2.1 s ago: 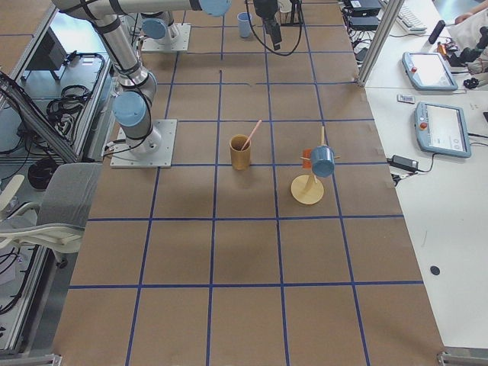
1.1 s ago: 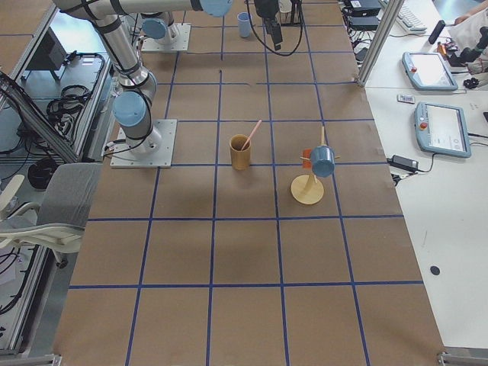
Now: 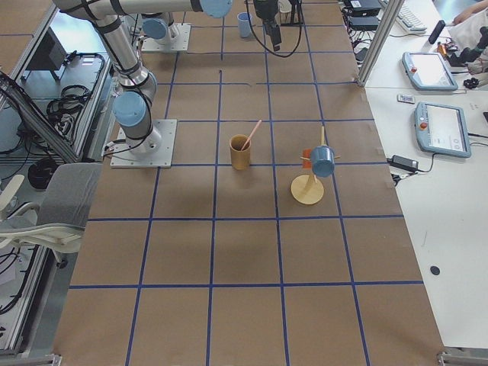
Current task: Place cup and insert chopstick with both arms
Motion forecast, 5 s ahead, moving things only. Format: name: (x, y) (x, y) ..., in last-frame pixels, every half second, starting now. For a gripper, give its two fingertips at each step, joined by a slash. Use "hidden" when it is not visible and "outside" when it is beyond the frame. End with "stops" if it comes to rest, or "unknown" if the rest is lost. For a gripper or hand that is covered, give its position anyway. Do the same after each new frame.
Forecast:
robot's left gripper: outside outside outside outside outside (250, 3)/(251, 13) (241, 20)/(241, 29) (242, 27)/(242, 30) (250, 25)/(250, 26) (258, 35)/(259, 35) (252, 61)/(252, 62)
robot's right gripper: (270, 35)/(277, 50) (270, 34)/(277, 50) (270, 35)/(277, 50) (270, 35)/(277, 50) (270, 34)/(277, 50) (269, 34)/(276, 50) (261, 36)/(267, 52) (257, 37)/(263, 53) (258, 41)/(264, 57) (256, 71)/(259, 88) (258, 99)/(262, 115)

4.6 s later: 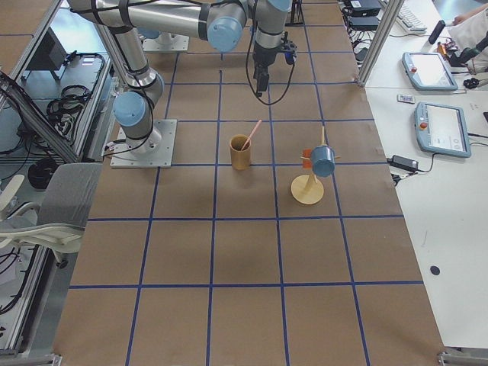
pink chopstick: (249, 140) (249, 140) (249, 140) (249, 140) (249, 140) (248, 140) (247, 140) (247, 139) (247, 131) (252, 101) (258, 70)
robot's left gripper: (259, 39)/(259, 40) (250, 65)/(250, 65) (251, 72)/(251, 73) (261, 78)/(261, 78) (266, 72)/(266, 79) (280, 45)/(282, 56) (271, 11)/(274, 22) outside/(261, 3) outside outside outside
robot's right gripper: (256, 79)/(258, 95) (258, 104)/(262, 119) (256, 116)/(263, 132) (256, 119)/(266, 135) (255, 120)/(267, 136) (255, 123)/(265, 136) (257, 127)/(261, 133) (257, 127)/(258, 129) (260, 116)/(261, 118) (264, 80)/(265, 82) (266, 37)/(267, 39)

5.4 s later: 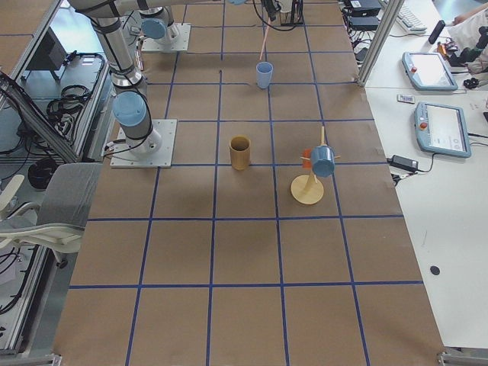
pink chopstick: (264, 43) (265, 47) (266, 53) (267, 62) (270, 63) stops
robot's right gripper: (272, 19)/(273, 20) (273, 24)/(274, 26) (272, 36)/(273, 37) (274, 44)/(275, 45) (271, 48)/(272, 51) (274, 35)/(280, 44) (270, 35)/(277, 50) (261, 41)/(267, 56) stops

